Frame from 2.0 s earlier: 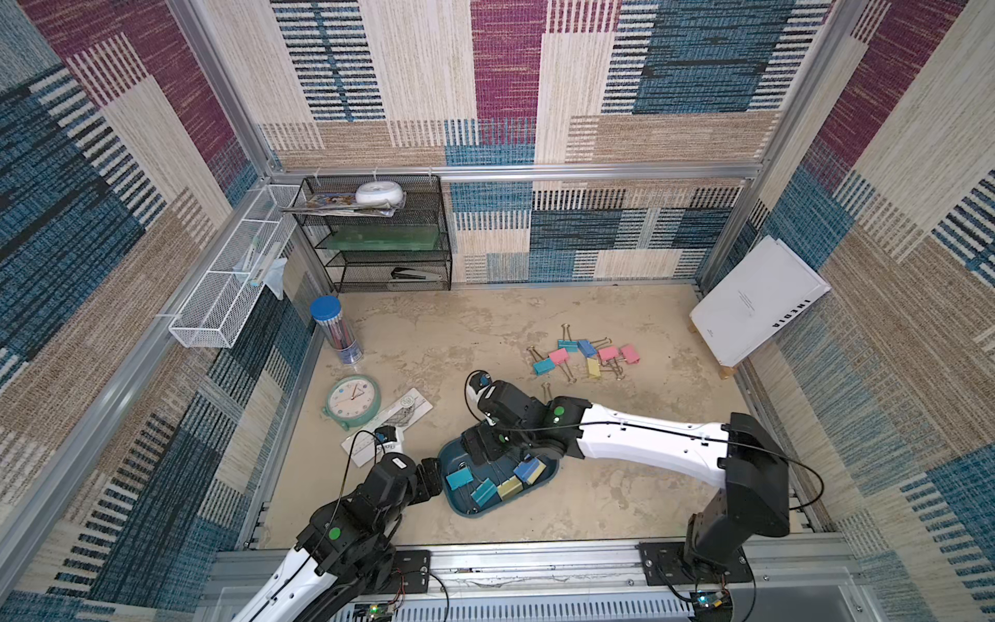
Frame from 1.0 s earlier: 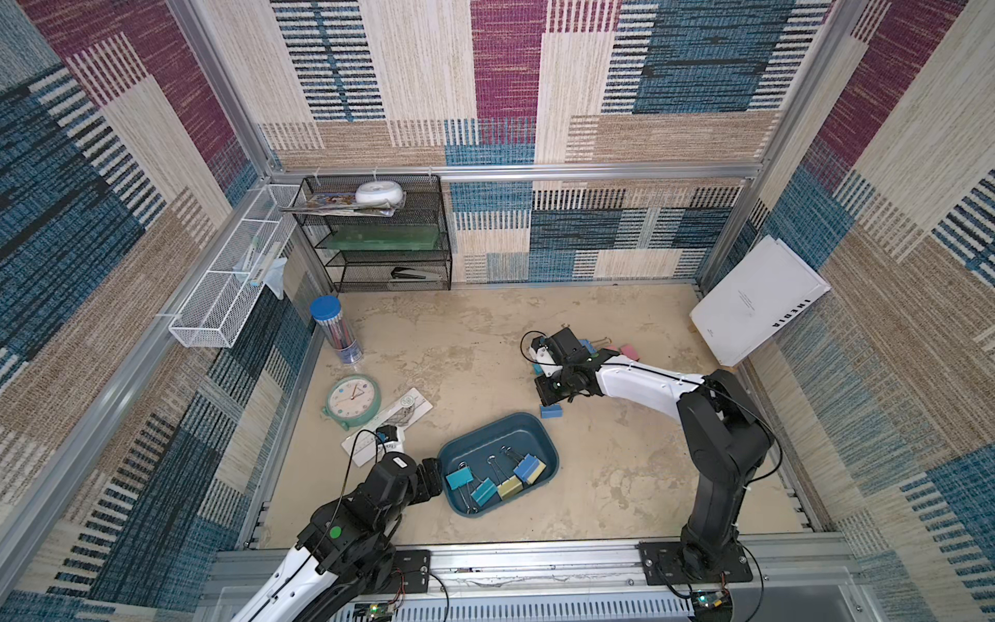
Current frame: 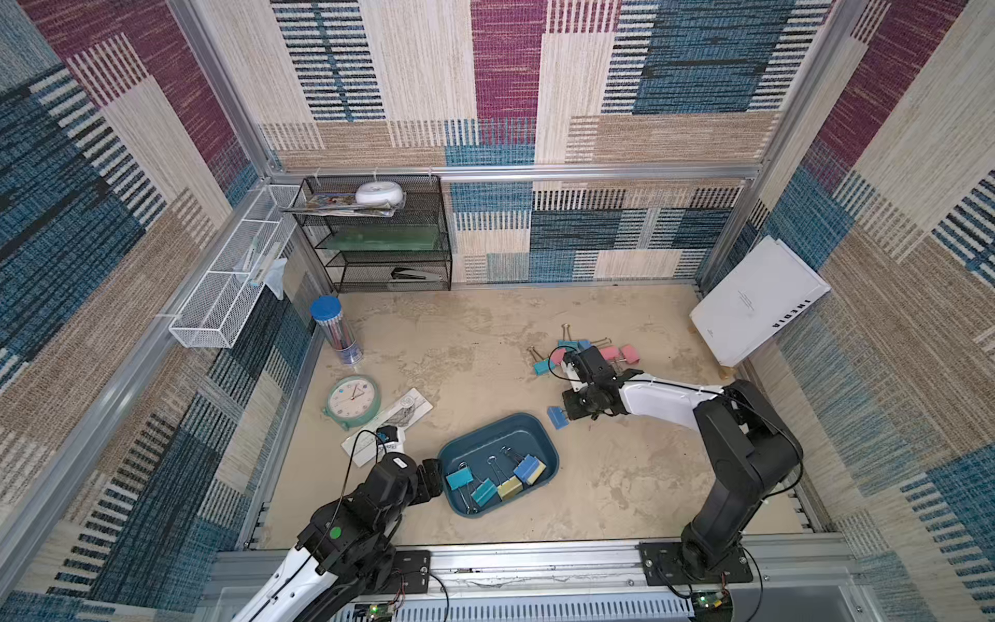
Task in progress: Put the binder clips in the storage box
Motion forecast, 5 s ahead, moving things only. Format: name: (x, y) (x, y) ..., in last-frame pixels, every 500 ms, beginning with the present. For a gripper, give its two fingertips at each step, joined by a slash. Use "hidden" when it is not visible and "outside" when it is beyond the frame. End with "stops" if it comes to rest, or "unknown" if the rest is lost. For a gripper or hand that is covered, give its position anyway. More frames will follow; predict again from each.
blue binder clip: (558, 417) (561, 428) (559, 432) (563, 435) (564, 419) (555, 406) hidden hidden (477, 457) stops
robot's right gripper: (572, 406)/(574, 406) (581, 449)/(583, 449) (561, 440)/(586, 431) (551, 443)/(578, 427) (556, 431)/(572, 421) (521, 410)/(539, 398) (477, 461)/(495, 448) (473, 458)/(500, 440) (549, 365)/(578, 356) (552, 351)/(578, 339) (555, 360)/(580, 348)

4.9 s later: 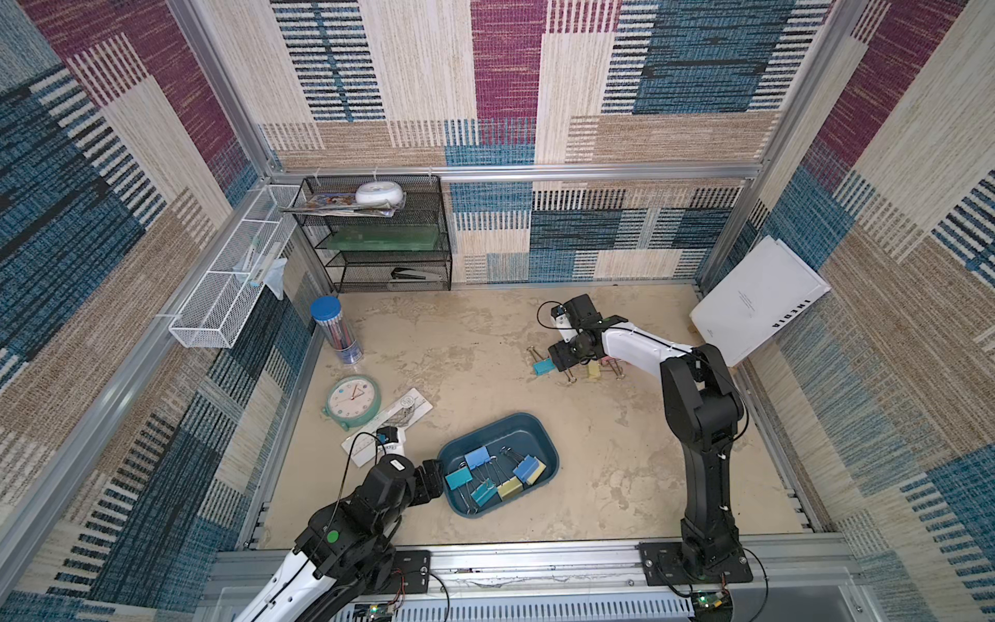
pink binder clip: (561, 359) (561, 362) (561, 362) (561, 364) (535, 391) (505, 436) (498, 451) stops
robot's right gripper: (554, 360)/(580, 348) (547, 362)/(572, 349) (547, 363)/(571, 350) (551, 360)/(567, 353) (524, 369)/(541, 358) (486, 435)/(506, 425) (483, 450)/(503, 442) (477, 441)/(507, 430) (584, 351)/(586, 351) (611, 322)/(612, 323) (607, 335)/(609, 336)

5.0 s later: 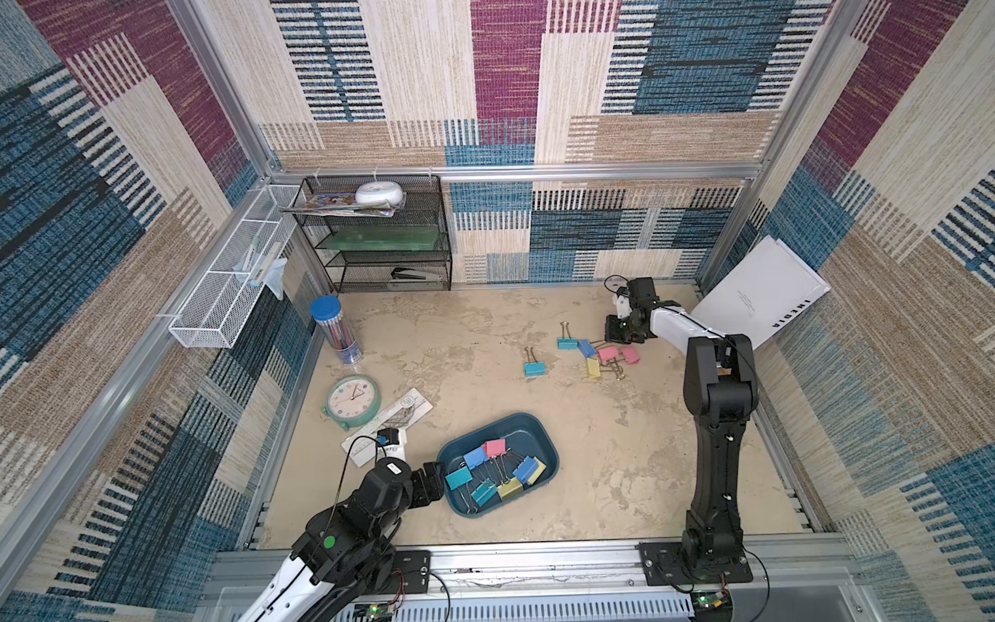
pink binder clip: (627, 356) (630, 369) (637, 403) (637, 403) (637, 403) (631, 396) (631, 393) (605, 375) (532, 414) (516, 433) (516, 440)
pink binder clip: (609, 356) (608, 377) (605, 428) stops
yellow binder clip: (595, 367) (591, 380) (580, 412) (580, 412) (580, 412) (580, 412) (580, 412) (580, 412) hidden hidden hidden
blue binder clip: (588, 347) (584, 360) (575, 392) (575, 392) (575, 392) (575, 392) (575, 392) (575, 392) hidden hidden hidden
robot's right gripper: (607, 335)/(609, 336) (613, 352)/(614, 352) (602, 390)/(614, 391) (624, 395)/(649, 404) (625, 402)/(651, 413) (622, 381)/(646, 391) (623, 385)/(642, 390) (608, 358)/(627, 360) (513, 406)/(532, 401) (504, 429)/(523, 424) (513, 409)/(542, 405)

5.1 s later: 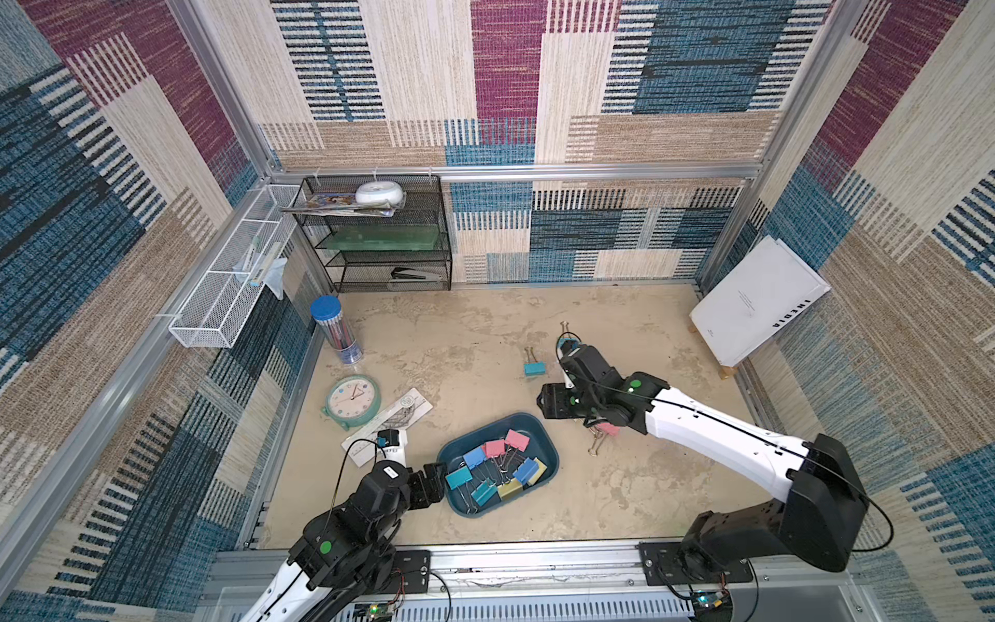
pink binder clip: (605, 428) (605, 428) (604, 427) (602, 426) (605, 425) (537, 423) (516, 434) (511, 439) (510, 440) (510, 440) hidden
robot's right gripper: (539, 402)/(567, 400) (599, 428)/(629, 433) (593, 428)/(621, 433) (589, 416)/(615, 421) (596, 412)/(617, 415) (528, 408)/(548, 403) (507, 429)/(527, 424) (507, 419)/(536, 413) (572, 415)/(601, 402) (567, 418)/(594, 402) (567, 414)/(585, 404)

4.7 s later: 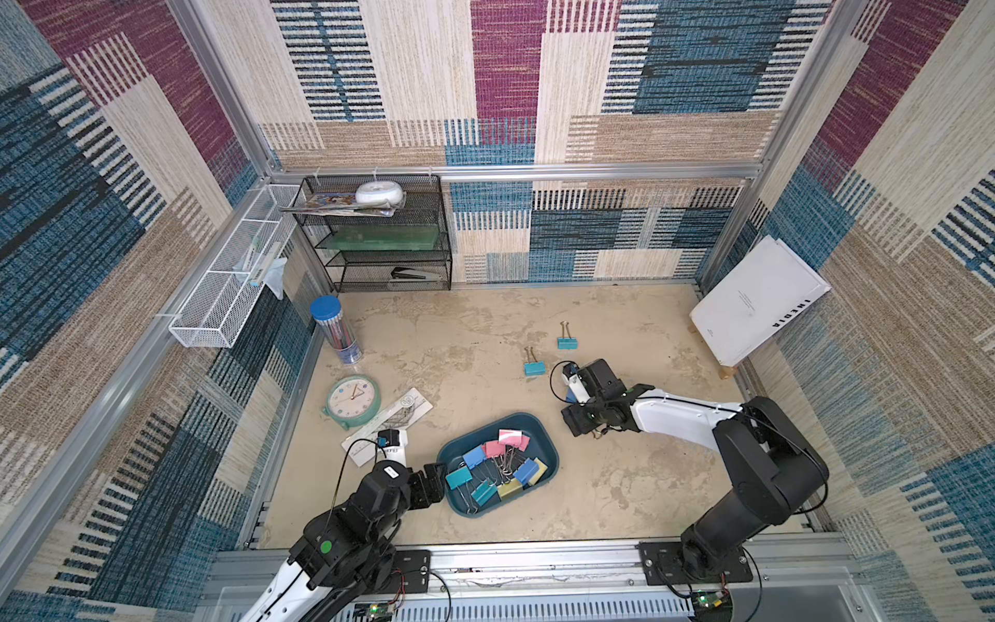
blue binder clip: (575, 392) (575, 392) (575, 392) (575, 392) (575, 392) (575, 392) (580, 388) (585, 383) (591, 378) stops
robot's right gripper: (566, 420)/(592, 405) (569, 413)/(586, 403) (531, 411)/(545, 395) (476, 459)/(482, 434) (470, 478)/(474, 447) (546, 376)/(569, 371) (565, 400)/(567, 400) (567, 386)/(568, 386) (571, 365)/(599, 360) (580, 376)/(610, 367) (583, 373)/(601, 368)

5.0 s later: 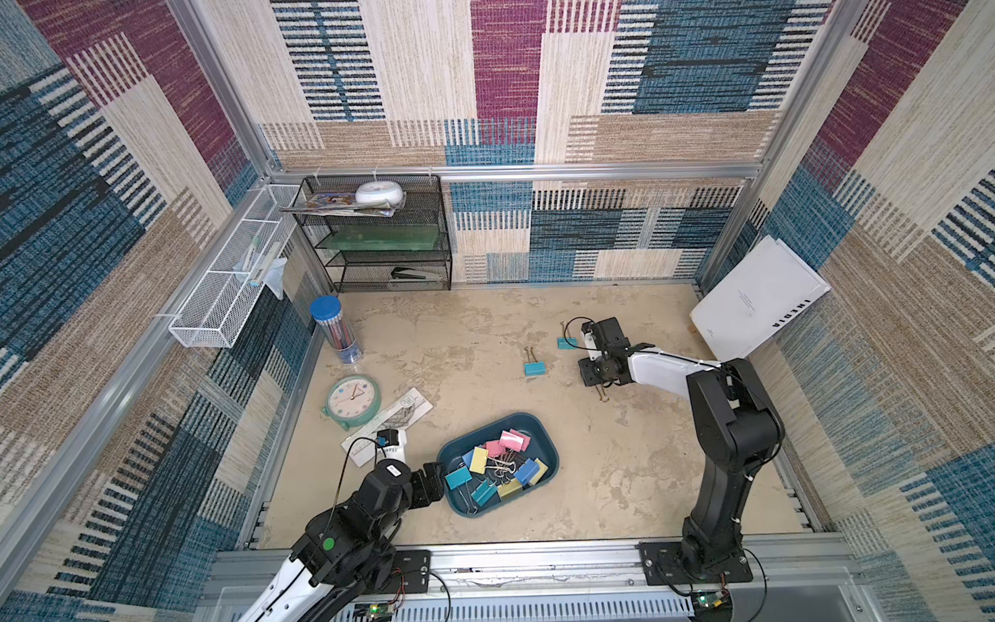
blue binder clip: (592, 378) (546, 418) (499, 457) (484, 470) stops
teal binder clip: (567, 342) (567, 342) (567, 342) (567, 342) (567, 342) hidden hidden hidden (525, 387) (510, 456) (517, 462)
robot's right gripper: (583, 373)/(601, 368) (528, 386)/(545, 374) (487, 454)/(496, 431) (477, 480)/(484, 442) (551, 328)/(584, 321) (554, 337)/(583, 333) (555, 344)/(579, 341) (557, 348)/(575, 345) (518, 407)/(532, 393) (511, 467)/(520, 448) (520, 424)/(543, 396)

